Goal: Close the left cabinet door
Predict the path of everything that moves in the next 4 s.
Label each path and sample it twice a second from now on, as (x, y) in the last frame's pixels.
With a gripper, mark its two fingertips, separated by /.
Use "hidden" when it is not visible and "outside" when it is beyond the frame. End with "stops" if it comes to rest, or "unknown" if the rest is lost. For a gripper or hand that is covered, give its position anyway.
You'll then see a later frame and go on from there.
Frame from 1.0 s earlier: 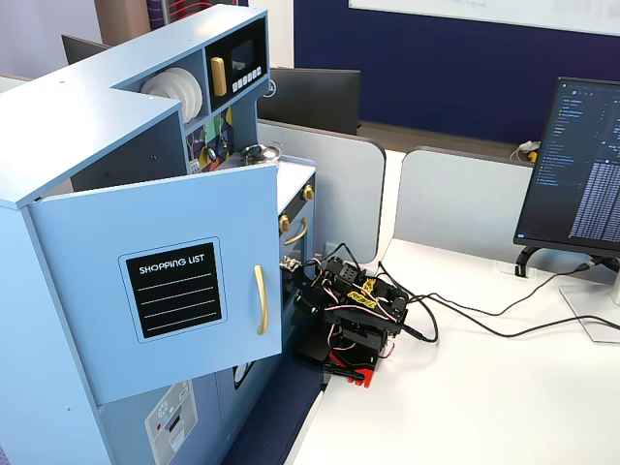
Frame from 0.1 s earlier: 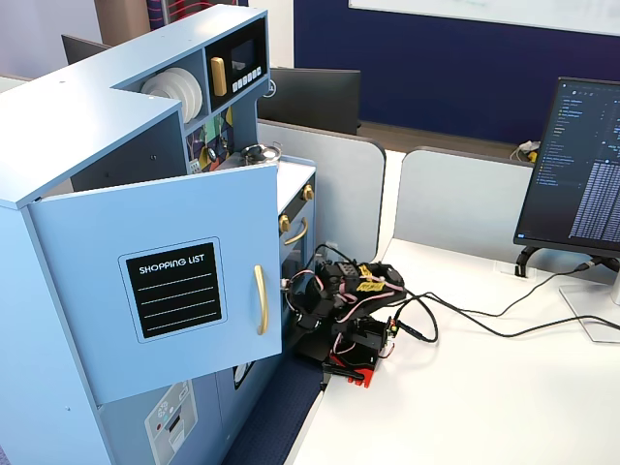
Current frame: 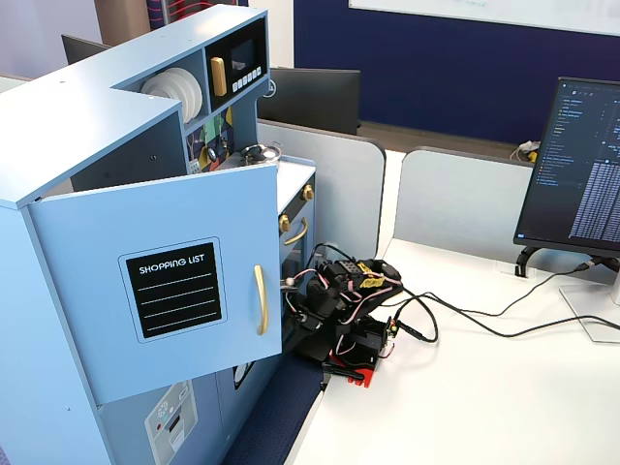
blue cabinet door with shopping list: (167, 279) (167, 279) (167, 279) (167, 279) (165, 274) (151, 263) (127, 251) stops
black robot gripper: (273, 342)/(283, 354) (303, 366)/(316, 373) (309, 374)/(321, 385) (299, 391)/(311, 399) (266, 380)/(279, 389) (221, 342)/(232, 353) (188, 297)/(194, 311) (225, 304)/(231, 315) (264, 267)/(265, 275)

